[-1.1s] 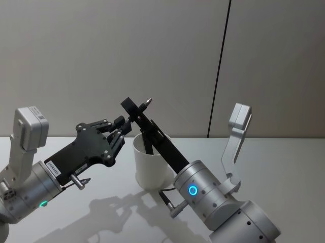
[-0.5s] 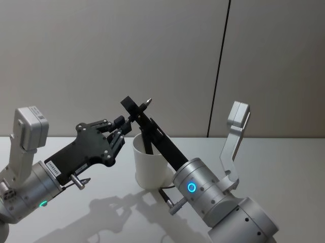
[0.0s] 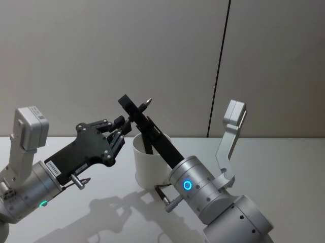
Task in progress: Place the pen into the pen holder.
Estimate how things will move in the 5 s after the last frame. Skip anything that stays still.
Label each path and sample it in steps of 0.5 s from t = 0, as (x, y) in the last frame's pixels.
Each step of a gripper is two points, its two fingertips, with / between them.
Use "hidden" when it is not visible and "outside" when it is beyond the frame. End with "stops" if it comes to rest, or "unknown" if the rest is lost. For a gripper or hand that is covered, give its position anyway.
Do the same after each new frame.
black and clear ballpoint pen: (124, 126) (124, 126) (124, 126) (124, 126) (126, 124) (144, 112) (177, 91) (189, 89) (185, 98) (175, 109) (165, 116)
left gripper: (122, 119)/(128, 126) (122, 119)/(128, 126) (122, 119)/(128, 126) (122, 119)/(129, 126) (120, 116)/(133, 128) (116, 111)/(138, 132) (113, 109)/(141, 135) stops
right gripper: (122, 98)/(135, 113) (122, 100)/(133, 112) (126, 103)/(131, 109) (127, 105)/(131, 109) (130, 103)/(133, 107) (148, 91)/(152, 94) (182, 69)/(186, 72) (192, 67)/(199, 66) (184, 77)/(193, 75) (171, 89)/(179, 87) (159, 97)/(167, 95)

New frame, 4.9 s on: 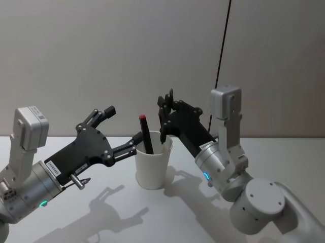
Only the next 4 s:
black and clear ballpoint pen: (167, 117) (161, 109) (156, 121) (156, 132) (155, 142) (156, 147) stops
left gripper: (113, 109)/(141, 135) (113, 109)/(141, 135) (113, 109)/(141, 135) (113, 109)/(141, 135) (113, 109)/(141, 135) (113, 109)/(141, 135) (112, 112)/(140, 137) (105, 120)/(135, 142) (99, 128)/(130, 148)
right gripper: (160, 99)/(168, 96) (155, 91)/(162, 88) (150, 103)/(157, 101) (143, 107)/(158, 103) (136, 112)/(160, 105) (146, 106)/(177, 98) (162, 104)/(196, 96) (175, 123)/(208, 114) (185, 140)/(218, 130)

